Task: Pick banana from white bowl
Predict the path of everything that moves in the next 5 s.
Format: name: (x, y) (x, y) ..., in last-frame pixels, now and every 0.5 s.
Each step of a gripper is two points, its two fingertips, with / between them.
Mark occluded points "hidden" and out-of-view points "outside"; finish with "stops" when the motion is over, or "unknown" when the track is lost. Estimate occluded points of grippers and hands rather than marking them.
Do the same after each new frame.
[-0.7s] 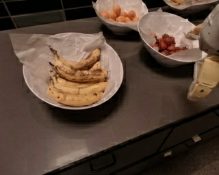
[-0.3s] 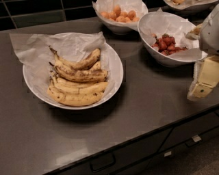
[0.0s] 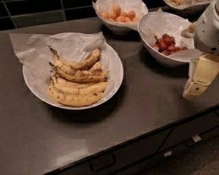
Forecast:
robot gripper: (188, 97)/(183, 34) (158, 92)/(149, 35) (143, 89)/(131, 34) (130, 86)/(118, 36) (114, 84)/(102, 40) (103, 82)/(93, 43) (99, 80)/(91, 48) (98, 80)/(93, 52) (97, 81)/(92, 56) (94, 83)/(91, 59) (91, 85)/(88, 63)

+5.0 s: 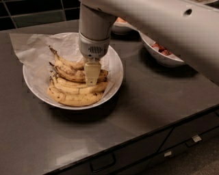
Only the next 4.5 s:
robot gripper: (91, 85)/(88, 63) (91, 85)/(88, 64) (90, 85)/(89, 65) (90, 84)/(89, 67) (90, 82)/(89, 68) (90, 81)/(89, 69) (90, 79)/(89, 68) (90, 76)/(88, 66) (89, 73)/(86, 62) (89, 71)/(85, 59)

